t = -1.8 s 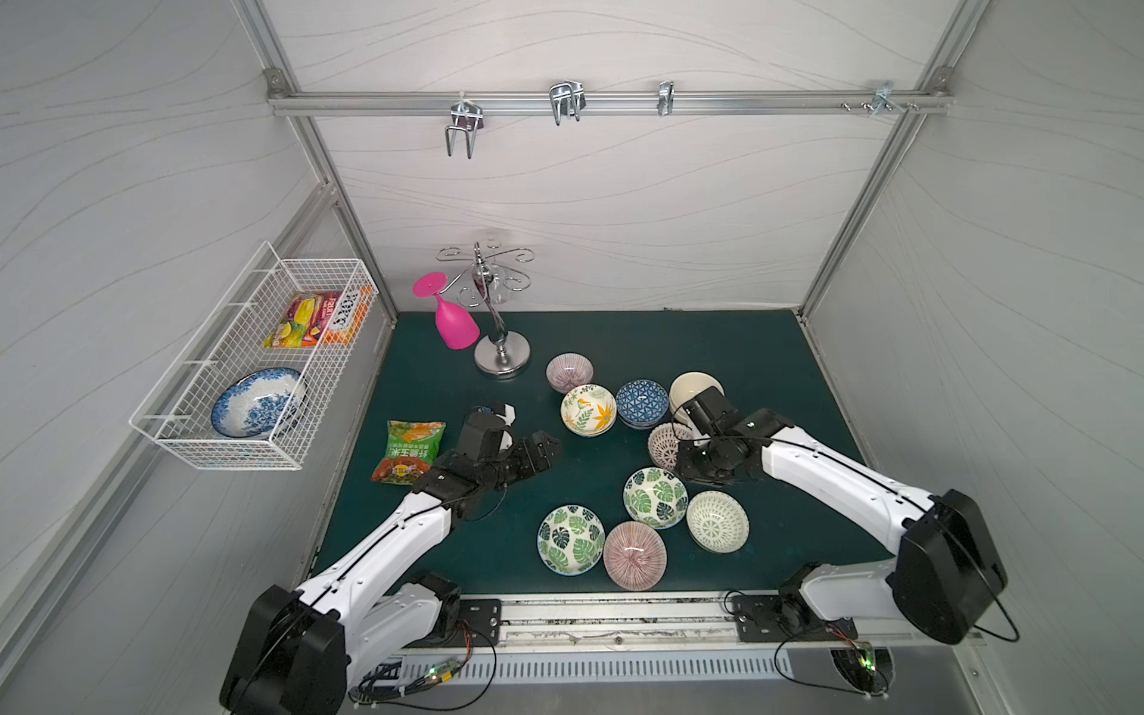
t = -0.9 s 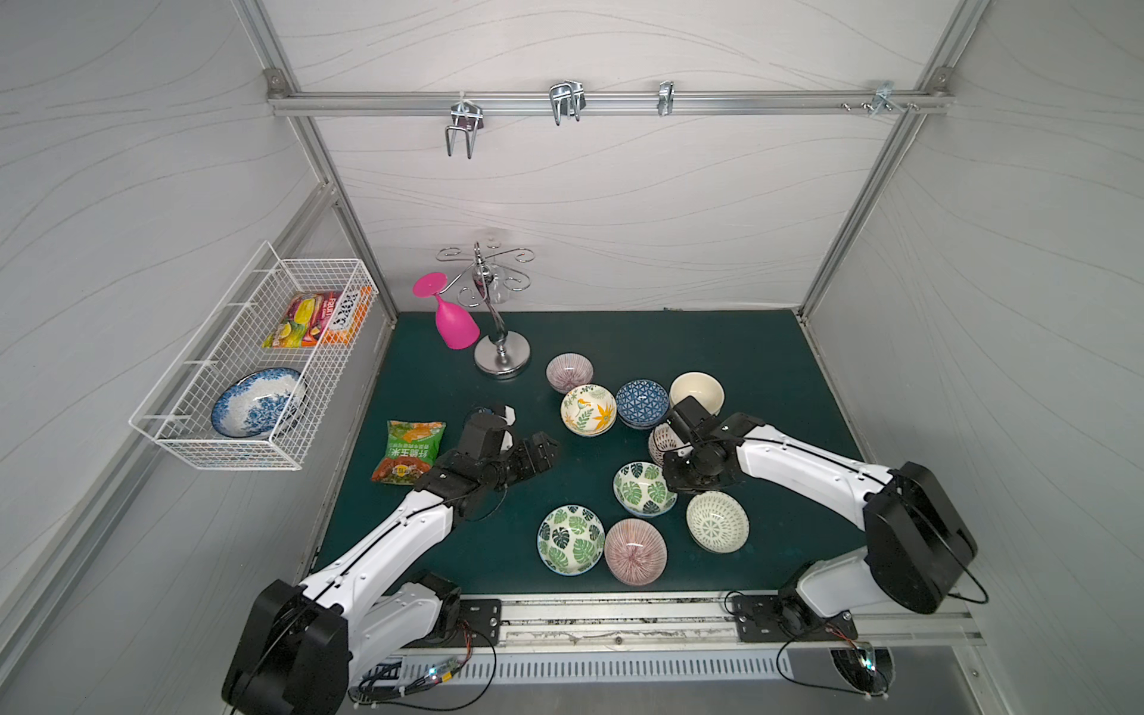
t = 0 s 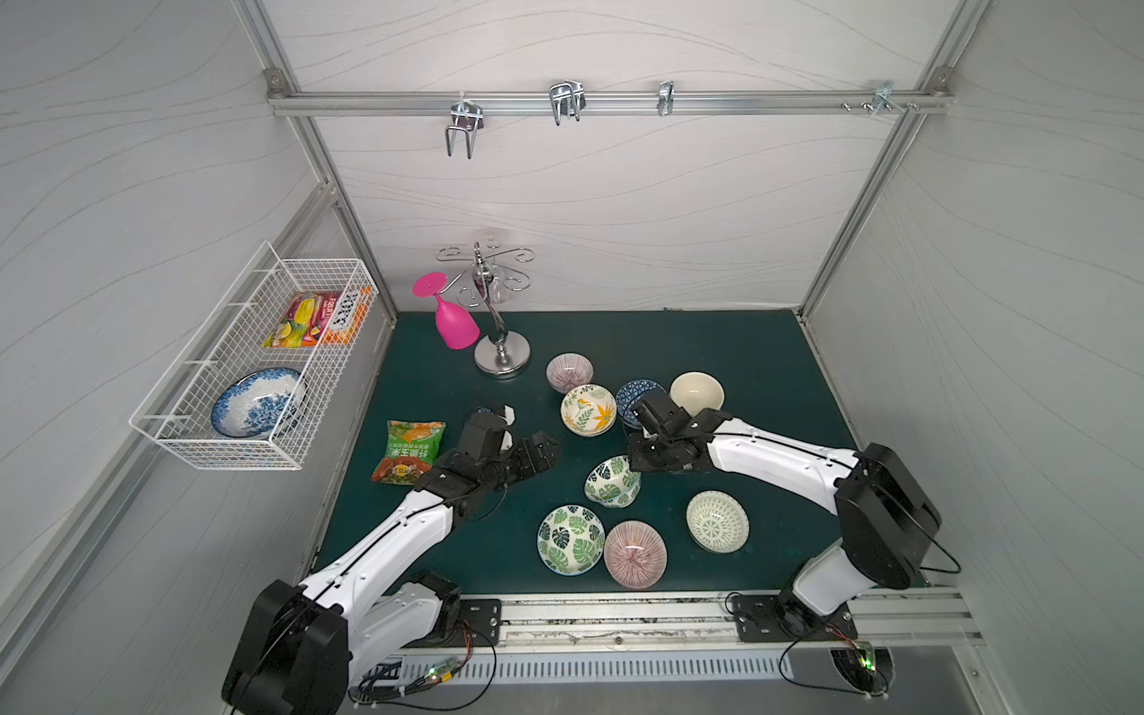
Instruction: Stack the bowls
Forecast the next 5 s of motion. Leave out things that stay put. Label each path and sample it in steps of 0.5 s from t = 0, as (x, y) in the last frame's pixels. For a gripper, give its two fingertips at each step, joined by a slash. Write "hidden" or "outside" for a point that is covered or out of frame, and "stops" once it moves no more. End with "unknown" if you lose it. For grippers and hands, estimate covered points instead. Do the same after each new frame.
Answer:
white patterned bowl: (717, 522) (717, 522) (717, 522) (717, 522) (717, 522) (717, 522) (717, 522) (717, 522) (713, 519) (710, 480) (701, 462)
robot's right gripper: (634, 459)/(636, 459) (619, 453)/(620, 453) (611, 447)/(622, 447) (638, 429)/(655, 431) (699, 449)/(719, 460) (703, 451)/(723, 460) (733, 492)/(754, 506) (735, 529)/(753, 540) (738, 531)/(740, 532) (737, 500)/(738, 501) (716, 446)/(718, 447)

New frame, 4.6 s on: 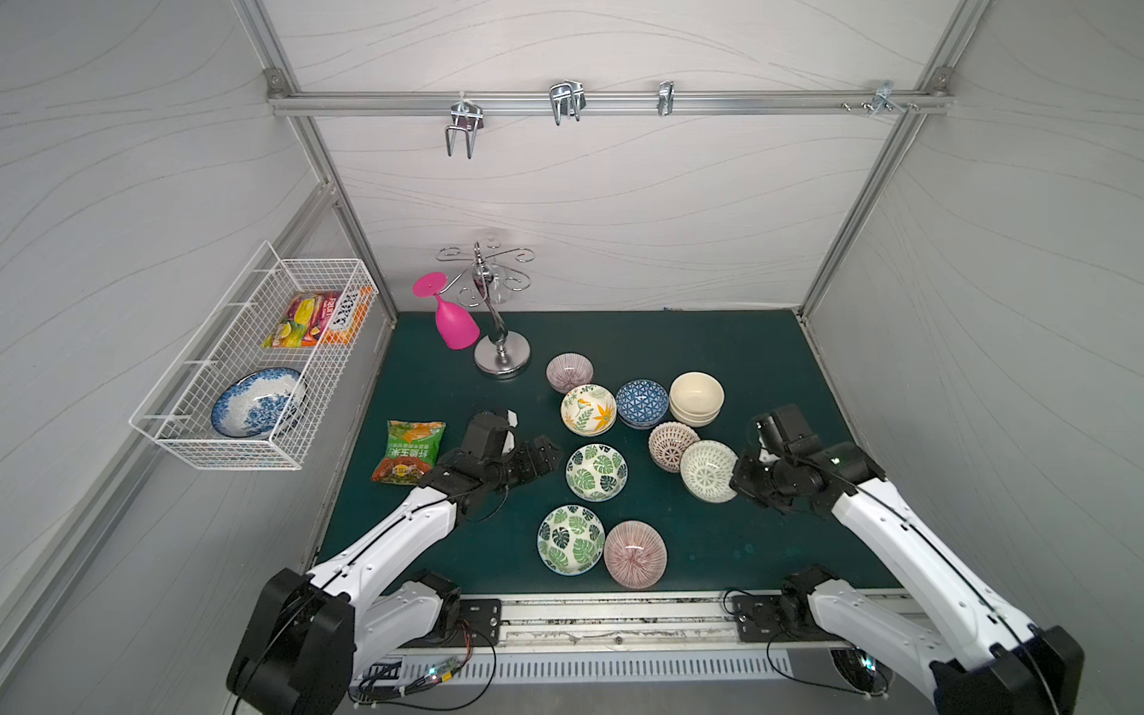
green leaf-patterned bowl: (597, 472) (597, 472) (597, 472) (597, 472) (597, 472) (597, 472) (597, 472) (597, 472) (606, 470) (616, 462) (617, 459)
white patterned bowl: (710, 470) (699, 459) (688, 449) (677, 438) stops
robot's left gripper: (529, 467)/(562, 452) (531, 466)/(564, 452) (533, 466)/(566, 451) (533, 466)/(566, 451) (533, 466)/(566, 451) (538, 464)/(570, 451) (560, 480)/(581, 473) (571, 478)/(578, 477) (583, 475)/(585, 475) (594, 463)/(597, 463) (584, 462)/(602, 458)
robot's right gripper: (735, 483)/(736, 484) (712, 442)/(714, 443) (703, 439)/(704, 439) (703, 447)/(705, 447) (696, 442)/(705, 445) (707, 430)/(718, 436) (725, 439)/(738, 445) (730, 439)/(746, 448) (732, 431)/(772, 455) stops

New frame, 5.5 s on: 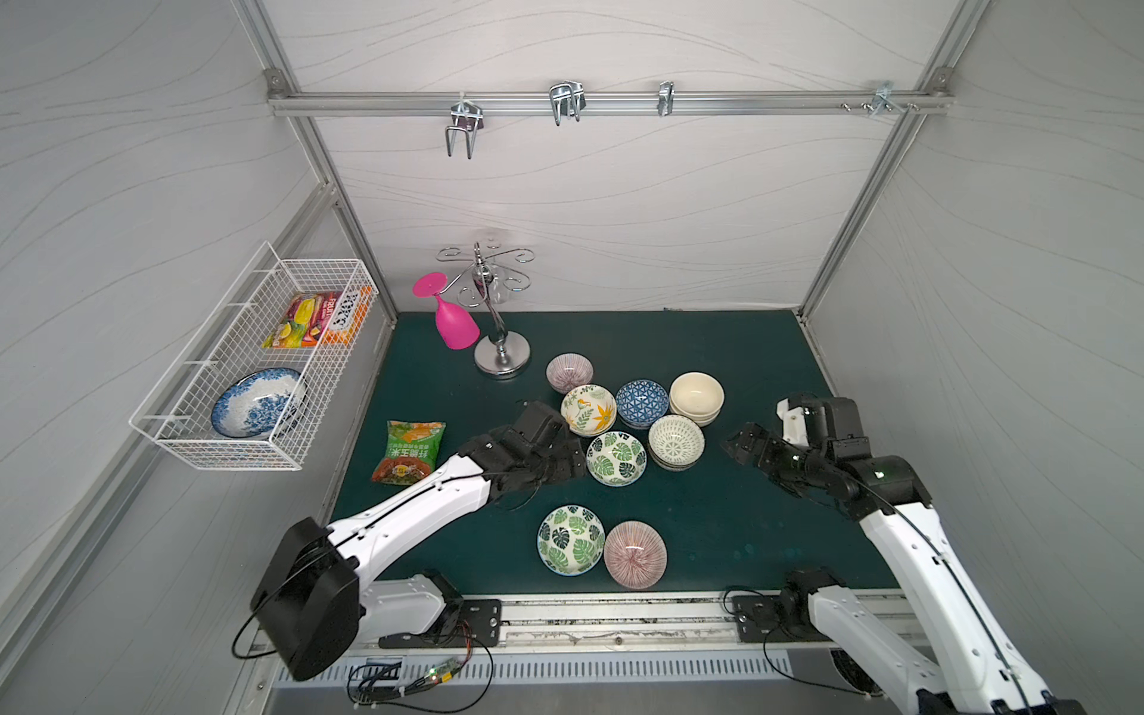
green leaf-patterned bowl: (570, 540) (570, 540) (569, 535) (567, 530) (573, 511) (580, 490) (589, 470) (601, 458) (611, 451) stops
robot's left gripper: (548, 469)/(586, 461) (519, 532)/(550, 519) (534, 536)/(549, 530) (542, 531)/(545, 529) (526, 527)/(528, 526) (542, 482)/(544, 481) (562, 465)/(564, 465) (570, 458)/(572, 457) (585, 449)/(587, 448) stops
robot's right gripper: (724, 442)/(762, 464) (693, 465)/(735, 478) (713, 469)/(755, 485) (715, 476)/(757, 493) (711, 472)/(755, 489) (703, 453)/(747, 468) (703, 441)/(748, 456) (712, 435)/(757, 455) stops

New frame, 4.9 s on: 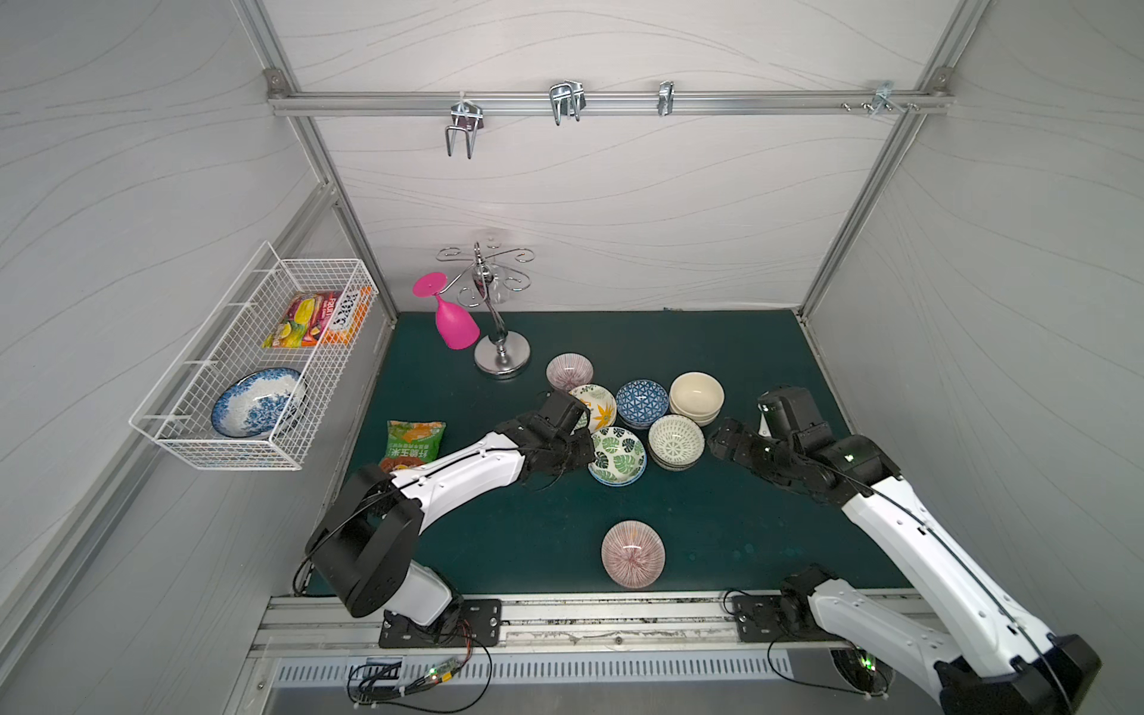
pink striped bowl: (633, 554) (633, 554) (633, 554) (633, 554) (633, 554) (633, 554) (633, 554) (634, 546) (662, 520) (664, 513) (662, 507)
robot's left gripper: (589, 454)/(591, 454) (588, 454)/(600, 451) (569, 451)/(608, 441) (531, 469)/(572, 459) (530, 481)/(571, 472) stops
robot's right gripper: (713, 437)/(755, 457) (712, 438)/(754, 458) (702, 457)/(743, 472) (673, 510)/(716, 514) (672, 516)/(714, 522) (668, 527)/(703, 531) (651, 542)/(674, 541) (661, 538)/(662, 538) (691, 516)/(691, 516) (693, 513)/(694, 513) (688, 504)/(691, 505)

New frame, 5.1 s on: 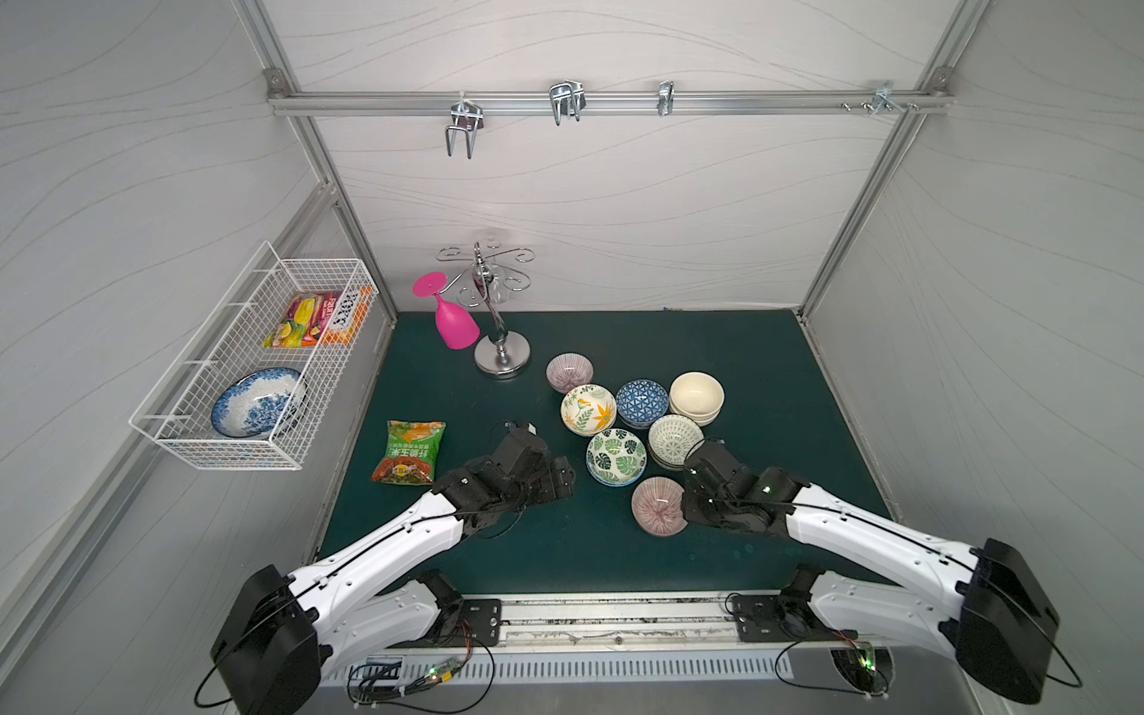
lilac striped bowl: (570, 372) (570, 372) (570, 372) (570, 372) (570, 372) (571, 369) (574, 354) (577, 340) (631, 363) (669, 456) (669, 489)
robot's left gripper: (533, 483)/(575, 475) (533, 482)/(574, 473) (519, 475)/(559, 461) (508, 462)/(545, 444) (516, 457)/(550, 439) (517, 455)/(551, 436) (517, 454)/(551, 435) (517, 452)/(551, 434) (516, 454)/(549, 436) (512, 456)/(545, 437) (510, 462)/(543, 442)
robot's right gripper: (683, 503)/(694, 505) (680, 486)/(709, 491) (645, 418)/(674, 421) (609, 374)/(635, 373) (589, 362)/(610, 364) (586, 365)/(598, 368) (592, 367)/(593, 367) (599, 339)/(600, 339) (658, 363)/(660, 364) (693, 456)/(695, 456) (694, 491)/(695, 491)

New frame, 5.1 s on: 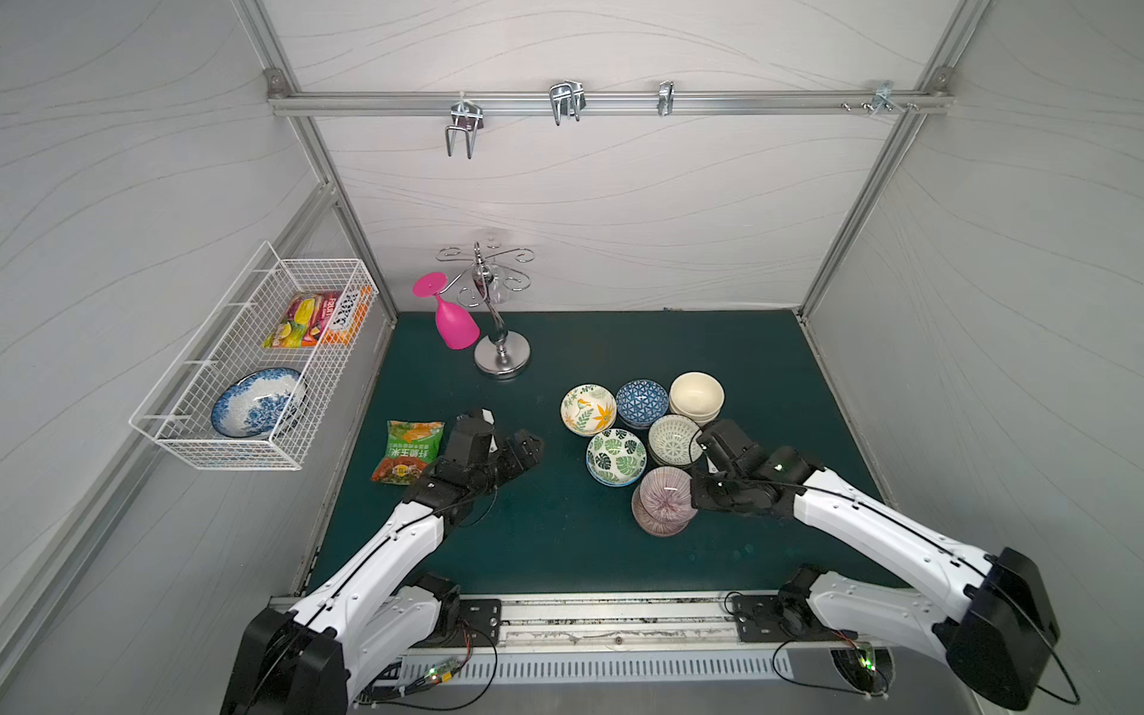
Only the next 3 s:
robot's left gripper: (510, 462)/(542, 442) (509, 464)/(541, 444) (508, 465)/(541, 445) (503, 464)/(538, 443) (525, 439)/(563, 430) (473, 411)/(520, 411) (441, 415)/(485, 413)
robot's right gripper: (694, 493)/(696, 493) (690, 495)/(691, 495) (669, 485)/(706, 488) (715, 439)/(765, 449) (775, 431)/(828, 450) (768, 431)/(818, 446) (765, 427)/(812, 441)

